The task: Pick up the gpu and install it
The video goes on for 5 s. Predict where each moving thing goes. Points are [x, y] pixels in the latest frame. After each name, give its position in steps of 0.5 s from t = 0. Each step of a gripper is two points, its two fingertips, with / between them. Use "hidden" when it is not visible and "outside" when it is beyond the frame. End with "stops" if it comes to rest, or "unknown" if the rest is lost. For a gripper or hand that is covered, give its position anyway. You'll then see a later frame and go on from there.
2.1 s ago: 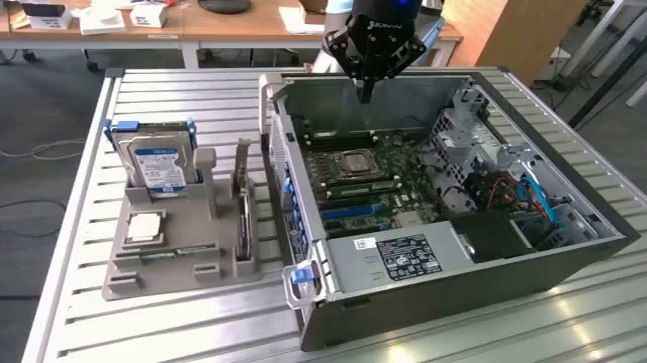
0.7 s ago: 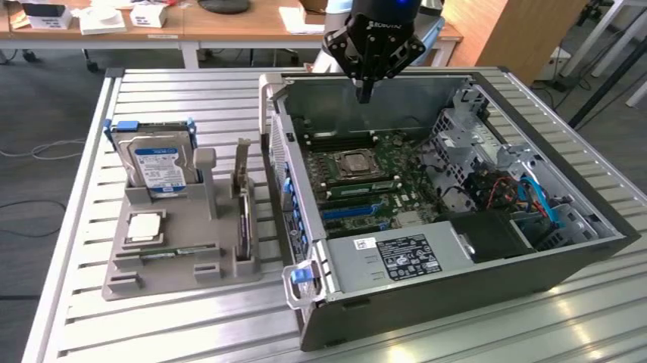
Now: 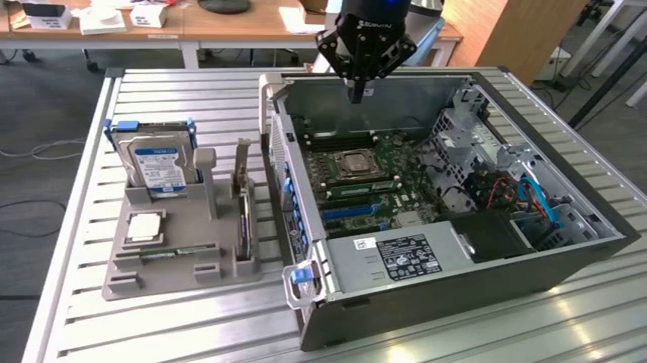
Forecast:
black Robotiq gripper: [353, 102]/[359, 102] [344, 102]/[350, 102] [335, 102]/[341, 102] [326, 102]/[332, 102] [317, 102]/[323, 102] [308, 102]/[314, 102] [299, 101]/[305, 101] [290, 101]/[296, 101] [282, 101]/[288, 101] [274, 102]/[280, 102] [265, 102]/[271, 102]

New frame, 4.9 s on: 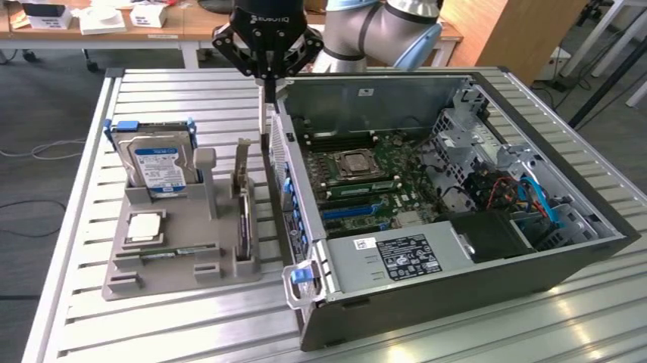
black Robotiq gripper: [267, 102]/[273, 102] [259, 103]/[265, 103] [253, 103]/[259, 103] [248, 103]/[254, 103] [247, 103]/[253, 103] [246, 104]/[252, 104] [246, 105]/[252, 105] [245, 105]/[251, 105] stops

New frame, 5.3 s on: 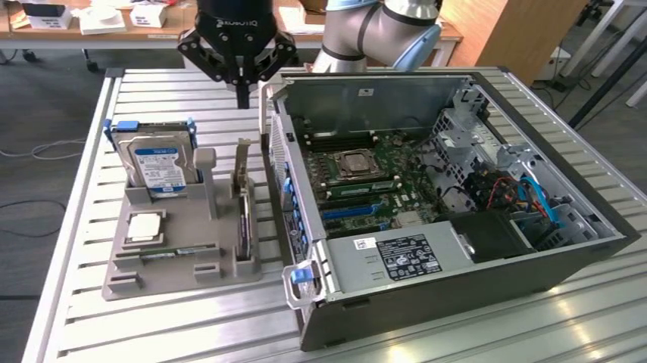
black Robotiq gripper: [241, 108]/[247, 108] [240, 109]/[246, 109] [239, 111]/[245, 111] [238, 112]/[244, 112] [238, 115]/[244, 115] [238, 117]/[245, 117] [238, 120]/[245, 120] [239, 123]/[246, 123] stops

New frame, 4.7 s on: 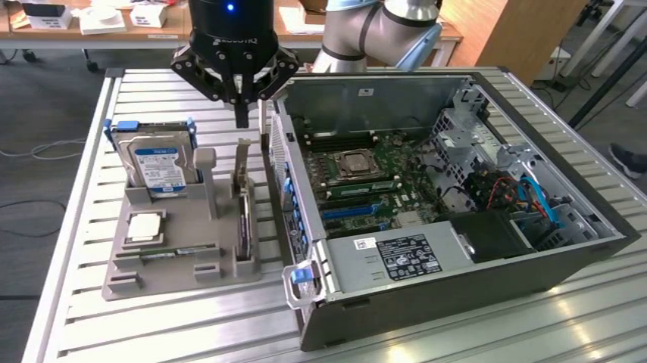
black Robotiq gripper: [239, 127]/[246, 127] [238, 128]/[245, 128] [238, 129]/[245, 129] [238, 130]/[245, 130] [238, 130]/[245, 130] [236, 130]/[246, 130] [234, 130]/[249, 130] [230, 131]/[252, 130] stops

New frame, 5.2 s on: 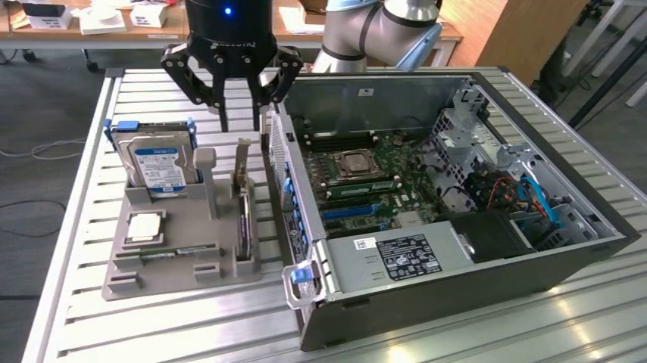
black Robotiq gripper: [225, 131]/[256, 130] [225, 132]/[256, 131] [225, 134]/[256, 133] [225, 137]/[256, 136] [226, 139]/[256, 138] [226, 141]/[256, 140] [226, 144]/[256, 143] [226, 147]/[256, 146] [226, 150]/[255, 149] stops

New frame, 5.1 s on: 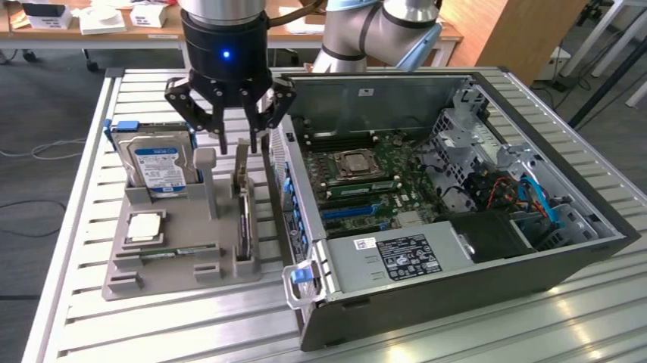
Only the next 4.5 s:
black Robotiq gripper: [224, 153]/[254, 152] [223, 155]/[252, 154] [222, 157]/[252, 156] [222, 160]/[252, 159] [223, 162]/[252, 161] [223, 163]/[252, 162] [223, 167]/[252, 165] [224, 171]/[252, 169] stops

